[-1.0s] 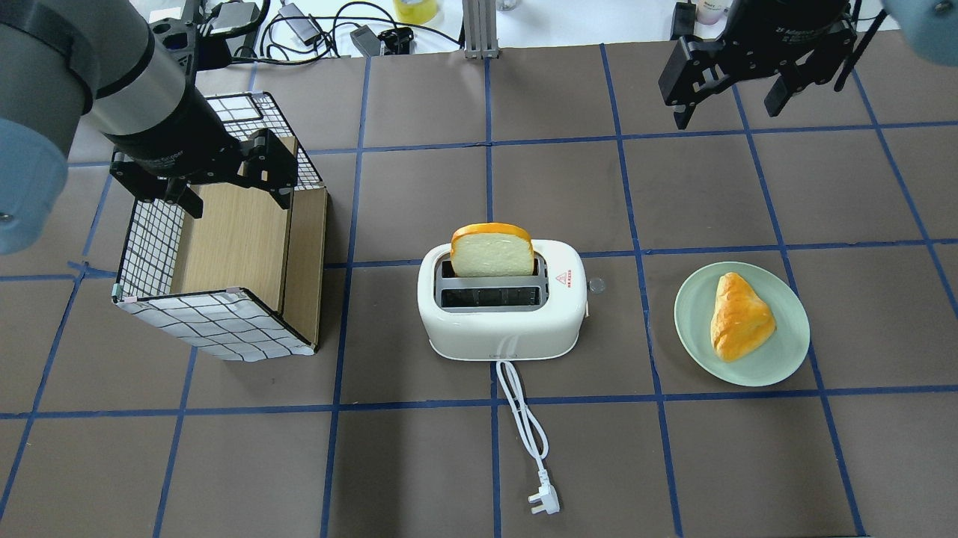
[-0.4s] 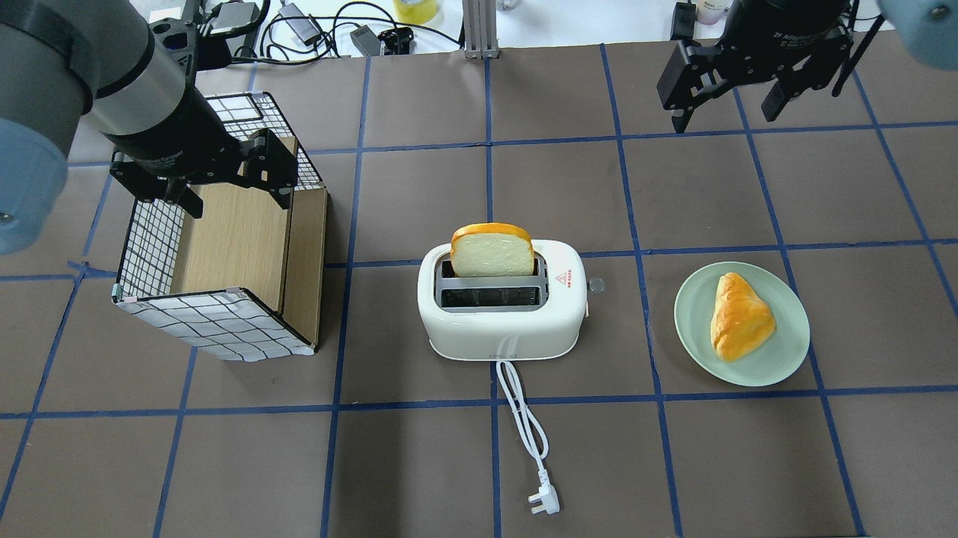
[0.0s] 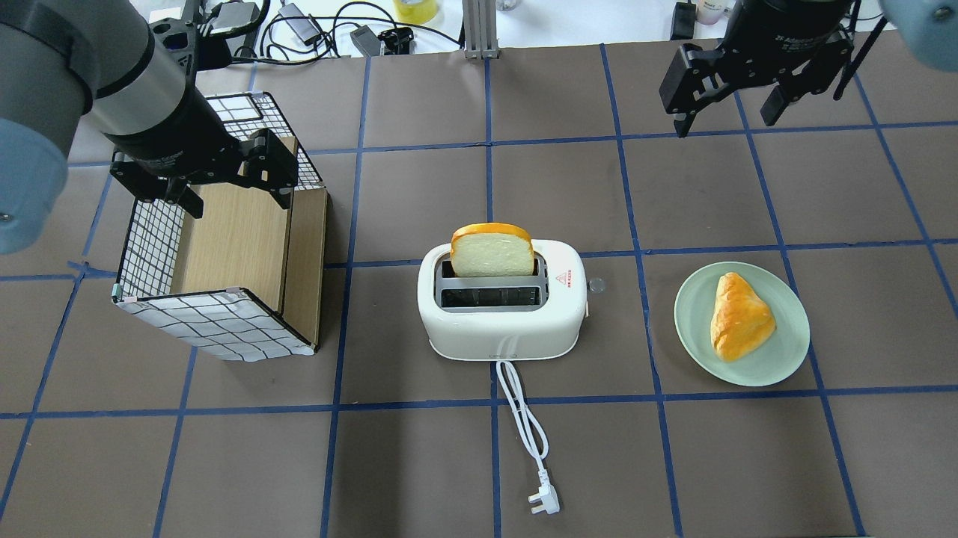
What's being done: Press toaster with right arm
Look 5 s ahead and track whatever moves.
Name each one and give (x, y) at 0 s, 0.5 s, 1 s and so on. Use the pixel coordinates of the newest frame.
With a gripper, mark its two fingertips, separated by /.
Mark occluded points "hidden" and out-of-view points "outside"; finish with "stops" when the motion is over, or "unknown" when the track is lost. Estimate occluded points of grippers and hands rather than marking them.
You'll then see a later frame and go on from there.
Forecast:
right gripper: (683, 133)/(768, 123) (692, 152)/(752, 145) (674, 168)/(692, 168) (644, 180)/(650, 183) (619, 210)/(624, 215) (610, 233)/(614, 239) (604, 253)/(609, 259) (599, 273)/(603, 279) (594, 283)/(599, 289) stops

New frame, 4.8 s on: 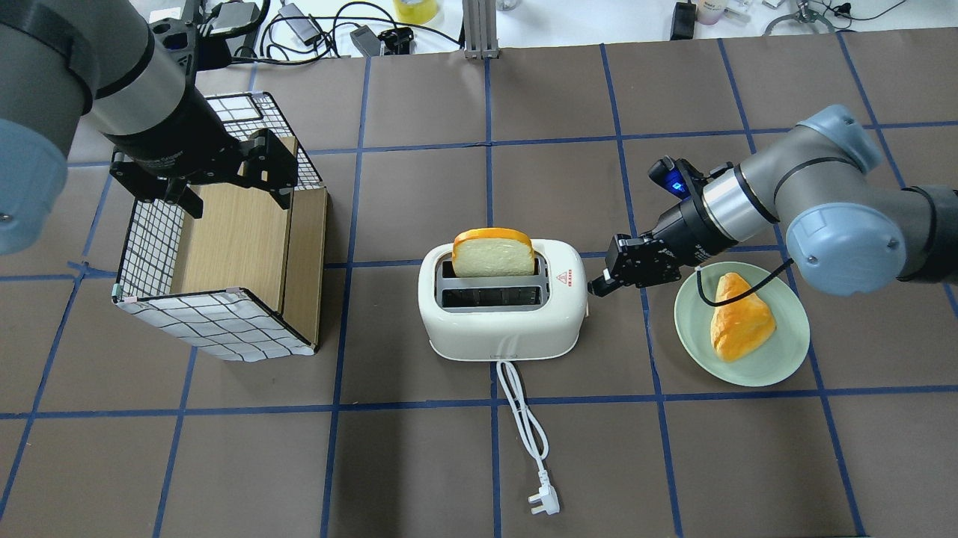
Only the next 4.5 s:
right gripper: (590, 287)/(594, 293) (590, 288)/(594, 294) (590, 288)/(594, 294) (604, 274)/(609, 280) (645, 233)/(651, 237) (719, 183)/(725, 183) (722, 147)/(728, 147) (704, 134)/(737, 133) (682, 127)/(749, 123) (666, 121)/(757, 117)

